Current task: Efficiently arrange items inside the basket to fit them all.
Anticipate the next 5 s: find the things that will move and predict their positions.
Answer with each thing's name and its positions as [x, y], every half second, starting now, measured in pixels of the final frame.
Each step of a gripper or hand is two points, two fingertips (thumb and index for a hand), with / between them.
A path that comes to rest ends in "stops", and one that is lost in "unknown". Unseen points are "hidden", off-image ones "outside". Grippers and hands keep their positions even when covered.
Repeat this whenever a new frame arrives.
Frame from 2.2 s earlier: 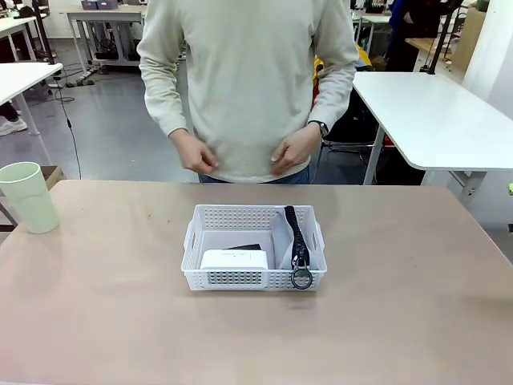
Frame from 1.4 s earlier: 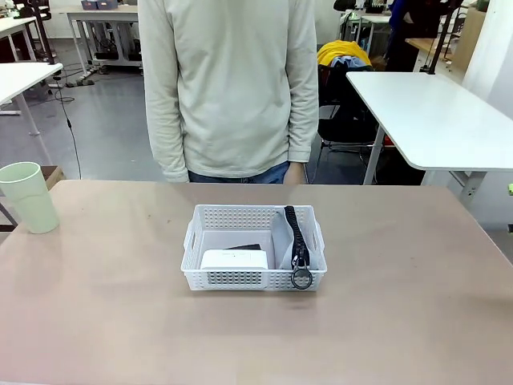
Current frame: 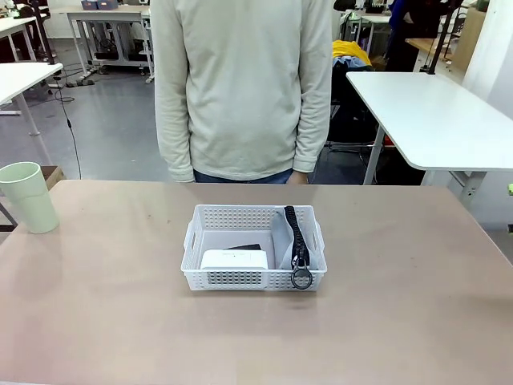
hand on the right: [286, 192]/[290, 203] [298, 194]/[302, 204] [305, 194]/[309, 205] stops
robot's left gripper: outside outside outside outside outside/[4, 230] [8, 246]/[8, 222] [13, 235]/[8, 213] [15, 238]/[10, 217] [24, 234]/[18, 214] [34, 231]/[28, 212] [43, 221]/[37, 203]

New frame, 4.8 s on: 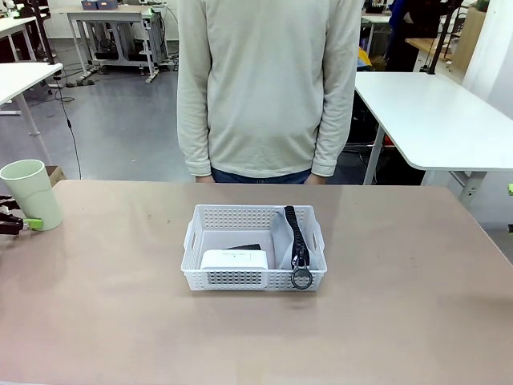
light green plastic cup: [32, 195] [32, 195] [33, 195] [35, 194] [34, 194] [2, 173] hidden hidden [75, 142] [205, 151] [215, 158]
robot's left gripper: [40, 225]/[34, 206] [44, 217]/[39, 198] [46, 206]/[41, 187] [50, 195]/[47, 184] [49, 191]/[49, 189] [7, 174]/[12, 163] outside outside [79, 142]/[86, 121] [222, 173]/[229, 154] [220, 170]/[227, 151]

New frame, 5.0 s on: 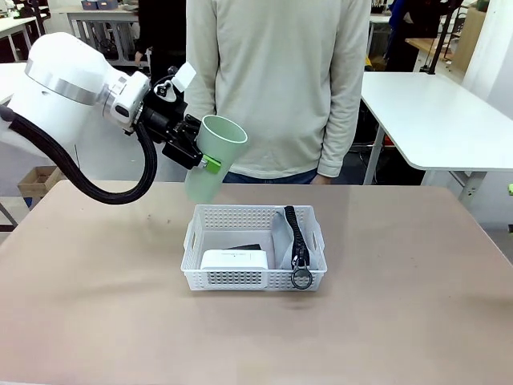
light green plastic cup: [215, 158] [236, 192] [235, 207] [237, 208] [238, 207] [238, 206] [238, 209] [236, 213] [234, 217] [234, 222] [235, 228]
robot's left gripper: [220, 170]/[227, 151] [242, 204]/[247, 186] [245, 221]/[244, 205] [244, 225]/[246, 207] [247, 225]/[250, 207] [246, 224]/[250, 208] [247, 225]/[250, 208] [246, 229]/[250, 208] [242, 237]/[245, 215] [241, 241]/[245, 221] [241, 242]/[245, 221]

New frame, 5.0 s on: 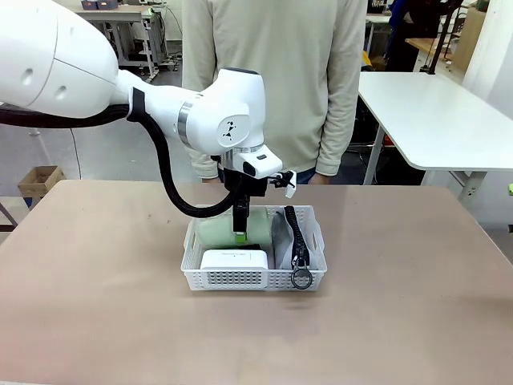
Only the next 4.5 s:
robot's left gripper: [241, 242]/[245, 221] [242, 239]/[246, 218] [247, 215]/[248, 193] [233, 170]/[228, 150] [233, 170]/[228, 150] [228, 156]/[221, 140] [175, 138]/[171, 135] [43, 132]/[47, 154] [53, 156]/[59, 184] [38, 146]/[44, 174]

